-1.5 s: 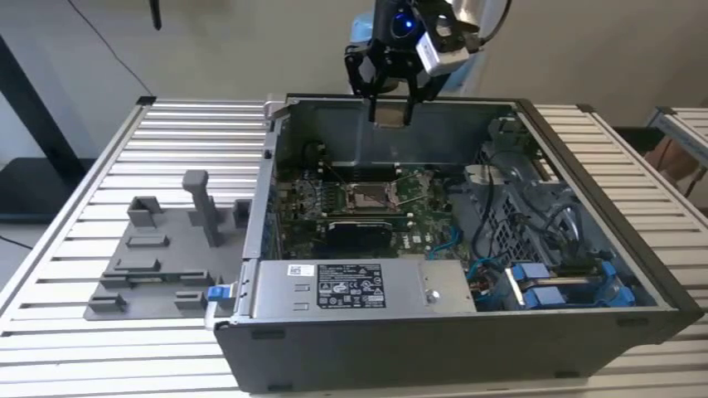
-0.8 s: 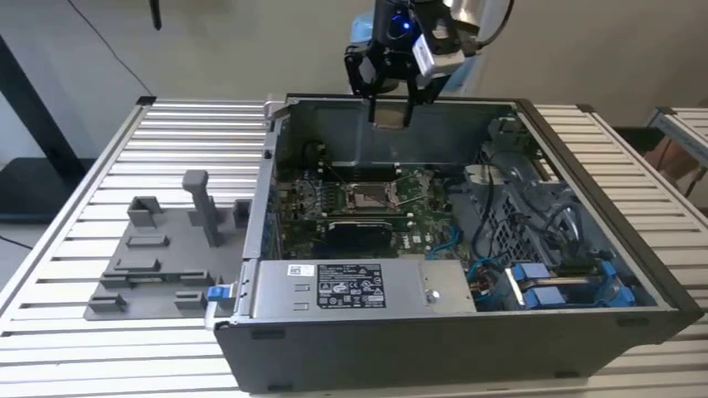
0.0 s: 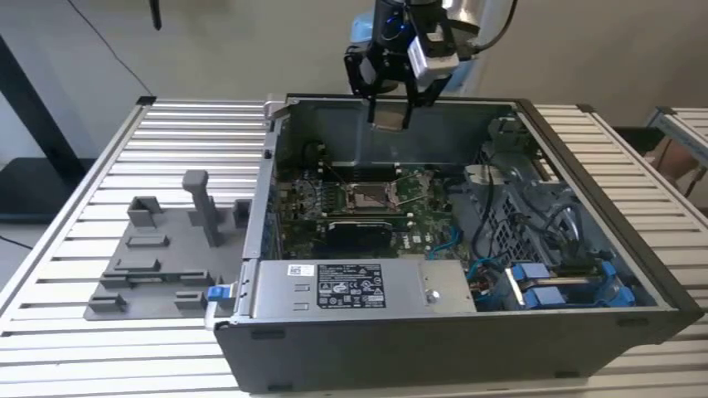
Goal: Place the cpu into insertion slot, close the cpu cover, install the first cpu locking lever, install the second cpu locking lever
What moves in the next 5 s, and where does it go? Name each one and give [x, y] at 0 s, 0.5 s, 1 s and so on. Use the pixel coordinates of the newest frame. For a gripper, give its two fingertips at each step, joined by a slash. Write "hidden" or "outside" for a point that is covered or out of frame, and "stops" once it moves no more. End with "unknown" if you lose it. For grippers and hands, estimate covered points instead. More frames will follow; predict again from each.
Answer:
gripper: [403, 124]/[373, 119] [403, 126]/[373, 120] [402, 127]/[373, 120] [402, 128]/[374, 121] [402, 130]/[374, 122] [402, 131]/[375, 122] [402, 133]/[375, 123] [402, 135]/[376, 124] [401, 136]/[376, 125] stops

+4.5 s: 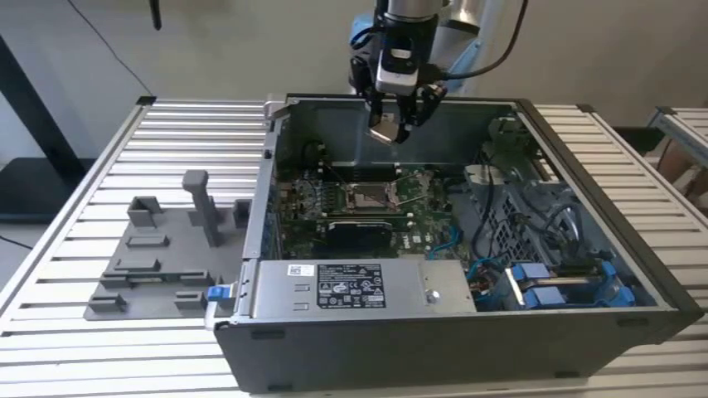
gripper: [400, 138]/[376, 126] [399, 141]/[376, 128] [398, 142]/[376, 129] [397, 144]/[376, 129] [397, 145]/[377, 130] [396, 146]/[377, 131] [395, 147]/[378, 131] [395, 149]/[378, 133] stops

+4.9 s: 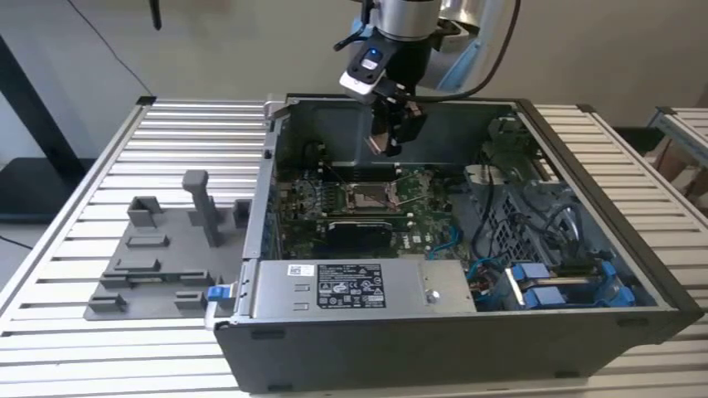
gripper: [392, 153]/[379, 136] [390, 154]/[379, 137] [389, 156]/[379, 138] [388, 157]/[379, 139] [387, 158]/[380, 140] [386, 159]/[380, 141] [386, 159]/[381, 141] [386, 159]/[381, 141] [385, 160]/[380, 142] [385, 163]/[380, 145] [383, 166]/[379, 148]

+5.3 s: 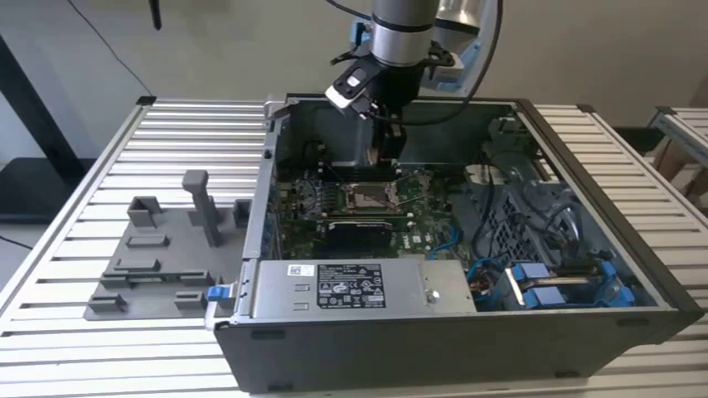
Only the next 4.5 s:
square metallic CPU chip: [377, 156] [375, 159] [373, 163] [371, 166] [368, 170] [366, 174] stops
gripper: [383, 168]/[378, 150] [381, 171]/[377, 153] [377, 174]/[373, 156] [372, 178]/[368, 160] [369, 181]/[366, 163] [370, 185]/[367, 167] [369, 188]/[366, 170] stops

